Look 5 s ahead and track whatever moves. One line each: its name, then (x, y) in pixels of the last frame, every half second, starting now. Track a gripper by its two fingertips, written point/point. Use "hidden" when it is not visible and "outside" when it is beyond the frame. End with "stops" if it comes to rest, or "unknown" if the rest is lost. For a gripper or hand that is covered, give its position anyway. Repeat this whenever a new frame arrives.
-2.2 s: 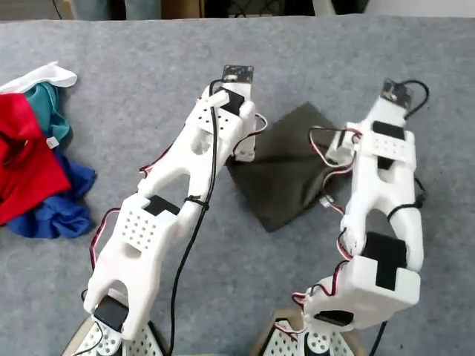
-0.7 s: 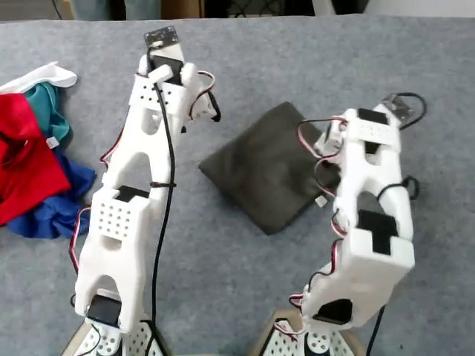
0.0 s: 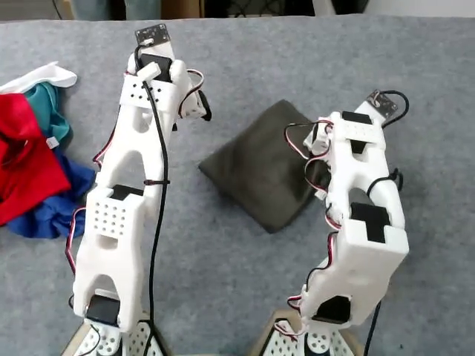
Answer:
dark green folded cloth: (272, 165) (272, 165) (273, 164) (277, 157) (316, 147) (356, 140) (367, 140) (371, 140) stops
left gripper: (208, 120)/(174, 131) (207, 127)/(174, 137) (205, 126)/(172, 137) (198, 124)/(164, 135) (195, 124)/(162, 135) (192, 126)/(161, 135) (191, 126)/(161, 135) (191, 126)/(161, 135) (173, 128)/(143, 135) (141, 132)/(109, 140) (75, 144)/(48, 156)
right gripper: (310, 160)/(328, 178) (311, 162)/(328, 177) (321, 164)/(327, 170) (329, 141)/(336, 146) (366, 126)/(373, 131) (404, 129)/(411, 134) (412, 134)/(419, 139) (413, 138)/(419, 143) (408, 137)/(419, 146) (401, 137)/(417, 149) (398, 122)/(419, 138)

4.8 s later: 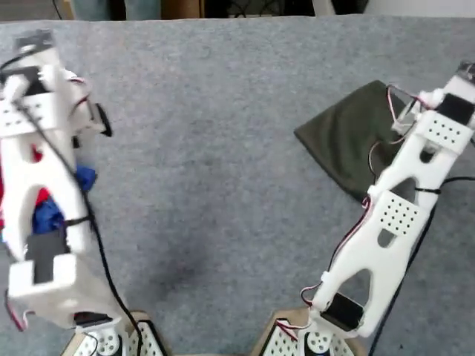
red cloth: (24, 160) (24, 160) (23, 156) (62, 156) (160, 240) (165, 255) stops
blue cloth: (45, 191) (45, 191) (45, 191) (45, 191) (45, 189) (45, 189) (37, 184) (23, 182) (18, 184) (18, 186) (18, 189)
teal cloth: hidden (43, 116) (43, 116) hidden (43, 116) (43, 116) (37, 117) (25, 124) (19, 128) stops
white cloth: (30, 110) (30, 110) (30, 110) (30, 110) (30, 110) (30, 110) (27, 101) (24, 92) stops
left gripper: (109, 136)/(76, 147) (24, 156)/(4, 169) (10, 152)/(4, 156) (86, 142)/(79, 147) (232, 219)/(225, 225) (111, 139)/(67, 163) (42, 152)/(22, 165) outside outside outside (111, 200)/(70, 215)
right gripper: (396, 137)/(416, 151) (401, 100)/(425, 117) (382, 90)/(408, 104) (389, 78)/(416, 91) (382, 85)/(408, 100) (284, 148)/(307, 152) (227, 216)/(244, 208) (224, 199)/(240, 193) (221, 177)/(239, 172) (218, 175)/(236, 170) (214, 173)/(234, 168)

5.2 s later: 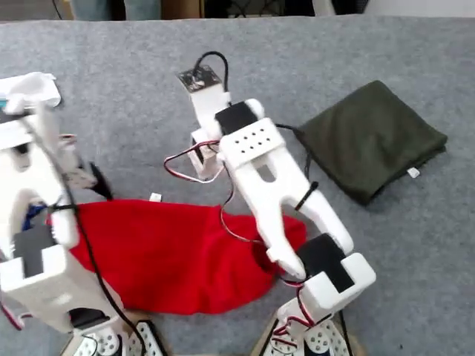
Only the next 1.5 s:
red cloth: (165, 255) (158, 257) (131, 225) (130, 232)
left gripper: (111, 200)/(70, 215) (115, 220)/(106, 219) (38, 191)/(31, 195) (46, 221)/(39, 225)
right gripper: (213, 173)/(232, 168) (243, 207)/(260, 200) (246, 203)/(263, 197) (197, 236)/(212, 228)

